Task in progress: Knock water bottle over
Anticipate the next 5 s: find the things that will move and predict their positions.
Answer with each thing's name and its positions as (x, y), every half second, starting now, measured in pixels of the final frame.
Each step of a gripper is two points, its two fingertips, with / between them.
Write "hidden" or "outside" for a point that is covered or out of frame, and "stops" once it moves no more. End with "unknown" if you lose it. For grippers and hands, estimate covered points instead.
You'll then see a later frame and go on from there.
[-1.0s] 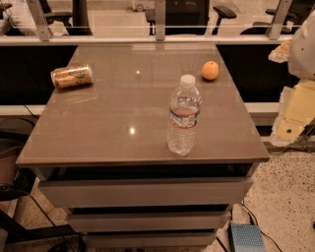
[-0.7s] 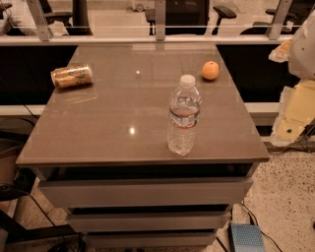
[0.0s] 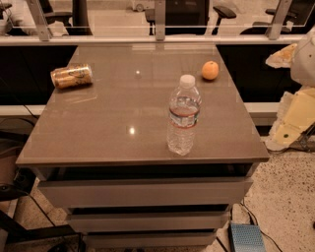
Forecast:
clear plastic water bottle: (184, 118) (184, 118) (184, 118) (184, 118) (184, 118) (184, 118) (184, 118) (180, 111) (176, 103) (170, 106) (172, 102)
white robot gripper with yellow fingers: (267, 62)/(268, 146) (246, 76)/(246, 154) (225, 88)/(224, 160) (220, 89)/(219, 161) (215, 89)/(213, 161) (204, 82)/(199, 148) (194, 74)/(186, 134) (190, 70)/(179, 126) (186, 67)/(172, 118) (187, 60)/(172, 109) (194, 57)/(178, 106)

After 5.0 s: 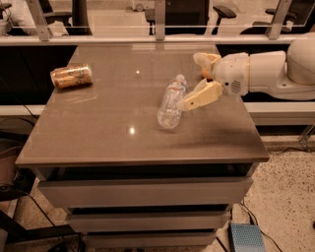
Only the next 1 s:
white robot gripper with yellow fingers: (194, 57)/(178, 106) (206, 59)/(191, 110) (218, 61)/(208, 113)

